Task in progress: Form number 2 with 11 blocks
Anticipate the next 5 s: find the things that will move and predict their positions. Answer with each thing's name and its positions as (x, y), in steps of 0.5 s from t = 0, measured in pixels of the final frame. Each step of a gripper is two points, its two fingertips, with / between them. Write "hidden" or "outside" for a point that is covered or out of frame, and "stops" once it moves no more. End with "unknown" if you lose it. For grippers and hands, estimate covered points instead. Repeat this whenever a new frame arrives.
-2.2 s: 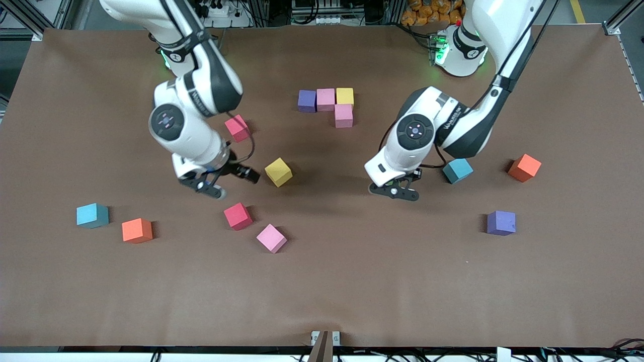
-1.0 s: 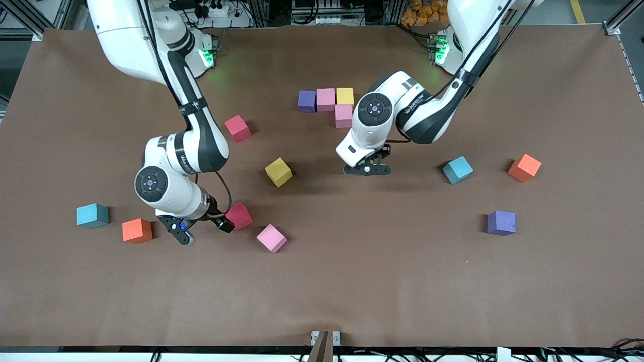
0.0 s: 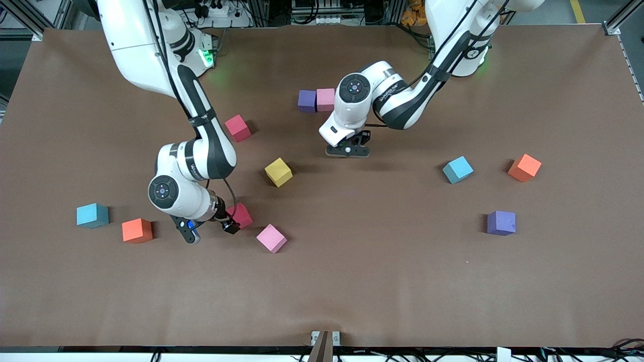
red block: (238, 216) (238, 216) (239, 216) (240, 215) (242, 216) (244, 216) (237, 218) (229, 217) (222, 214) (224, 208) (231, 200)
robot's left gripper: (338, 145)/(352, 145) (341, 143)/(355, 143) (340, 140)/(354, 140) (340, 138)/(354, 138) (338, 136)/(352, 135) (338, 135)/(352, 135) (339, 135)/(352, 134) (337, 132)/(351, 132) (334, 131)/(354, 130) (331, 130)/(356, 130) (352, 142)/(380, 145)
robot's right gripper: (222, 204)/(237, 225) (223, 204)/(237, 225) (224, 205)/(238, 226) (227, 210)/(240, 229) (232, 214)/(240, 227) (235, 215)/(245, 225) (229, 220)/(241, 228) (212, 220)/(227, 223) (209, 219)/(225, 220) (211, 217)/(227, 219) (215, 215)/(231, 215)

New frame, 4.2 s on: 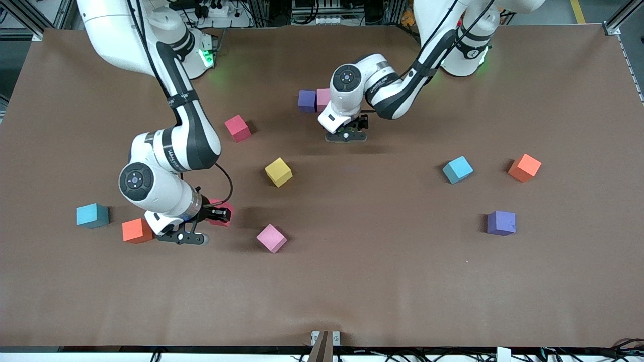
red block: (219, 213) (227, 204) (235, 196) (242, 187) (271, 164) (300, 142) (307, 137) (314, 134) (319, 132) stops
robot's left gripper: (332, 130)/(357, 130) (335, 131)/(362, 132) (374, 154)/(402, 158) (418, 166)/(447, 172) (445, 162)/(471, 174) (460, 162)/(482, 179) (454, 158)/(473, 177) (453, 157)/(470, 177) (450, 157)/(466, 178) stops
robot's right gripper: (210, 218)/(226, 219) (212, 217)/(228, 219) (215, 210)/(232, 206) (236, 195)/(250, 184) (277, 170)/(284, 156) (305, 147)/(308, 133) (314, 147)/(316, 133) (322, 140)/(323, 127) (324, 139)/(325, 126) stops

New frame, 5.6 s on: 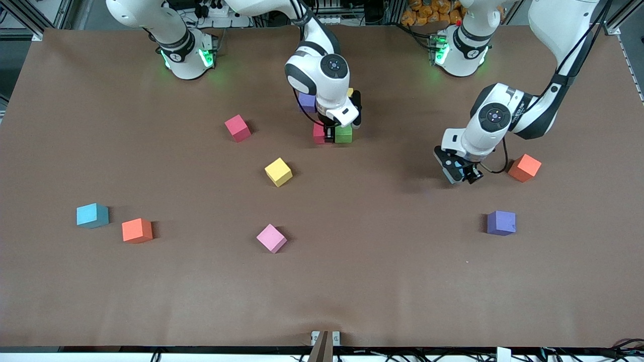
teal block: (457, 170) (457, 174) (458, 177) (454, 183) (447, 184) (445, 183) (423, 176) (390, 161) (353, 144) (327, 136) (302, 129)
robot's left gripper: (452, 163)/(465, 179) (454, 165)/(466, 180) (456, 169)/(465, 181) (452, 175)/(462, 187) (444, 176)/(455, 188) (443, 176)/(454, 188) (423, 168)/(435, 179) (386, 154)/(399, 163) (348, 136)/(363, 143) (314, 119)/(331, 121) (294, 124)/(309, 118)
robot's right gripper: (328, 140)/(328, 127) (328, 140)/(328, 127) (329, 140)/(329, 128) (329, 143)/(329, 124) (329, 144)/(330, 124) (325, 142)/(326, 122) (298, 143)/(304, 119) (237, 165)/(255, 140) (199, 203)/(227, 185) (211, 220)/(239, 204) (218, 214)/(244, 200)

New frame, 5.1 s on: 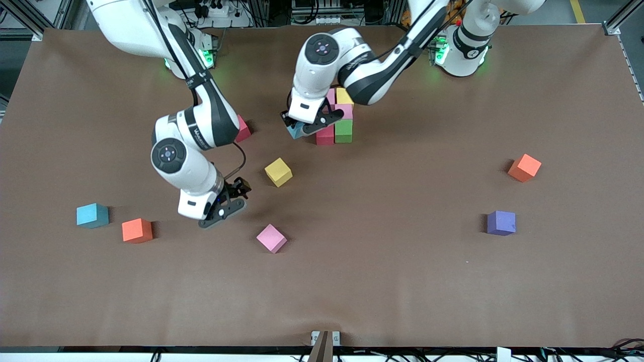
robot's left gripper: (292, 126)/(306, 119) (290, 131)/(299, 119) (296, 132)/(299, 119) (298, 133)/(299, 119) (297, 135)/(297, 121) (300, 134)/(300, 120) (304, 136)/(304, 122) stops
robot's right gripper: (219, 211)/(245, 197) (219, 196)/(245, 182) (216, 189)/(240, 175) (224, 193)/(248, 178) (231, 224)/(256, 209) (233, 237)/(259, 224) (240, 239)/(265, 225) (228, 219)/(254, 206) (230, 193)/(256, 183) (237, 189)/(262, 176) (238, 188)/(263, 175)

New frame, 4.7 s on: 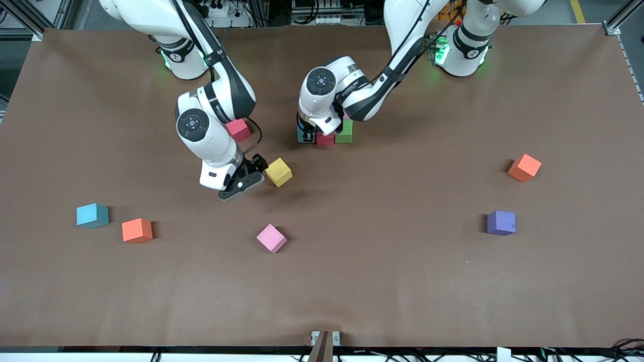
robot's left gripper: (306, 137)/(306, 123) (306, 137)/(307, 124) (307, 138)/(307, 124) (308, 139)/(308, 125) (308, 143)/(309, 119) (303, 134)/(307, 111) (303, 127)/(309, 104) (316, 132)/(326, 108) (342, 144)/(361, 123) (388, 158)/(415, 146) (419, 170)/(449, 168)
robot's right gripper: (237, 189)/(262, 175) (240, 187)/(264, 174) (247, 184)/(271, 170) (251, 180)/(274, 165) (250, 179)/(273, 164) (259, 177)/(281, 162) (261, 178)/(282, 162) (265, 178)/(286, 163) stops

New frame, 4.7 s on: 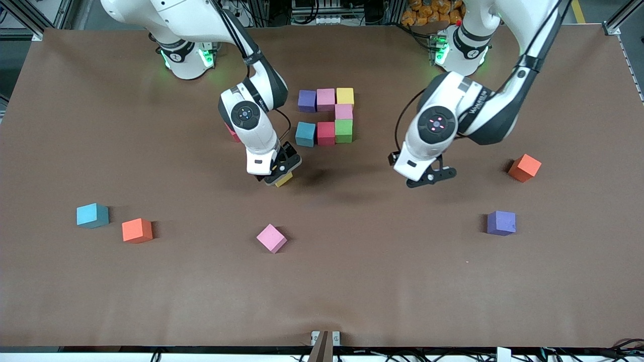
yellow block: (279, 172) (281, 173) (284, 174) (287, 173) (297, 164) (303, 157) (305, 152) stops
robot's left gripper: (399, 162)/(428, 154) (428, 173)/(458, 174) (448, 179)/(479, 185) (464, 188)/(494, 195) (483, 197)/(513, 199) (490, 201)/(520, 203) (491, 202)/(521, 206) (497, 205)/(527, 211) (499, 214)/(529, 219) (497, 218)/(526, 223) (494, 220)/(522, 225)
robot's right gripper: (269, 178)/(289, 162) (270, 178)/(286, 166) (273, 178)/(286, 170) (280, 173)/(295, 169) (292, 161)/(307, 159) (295, 156)/(311, 154) (297, 152)/(313, 150) stops

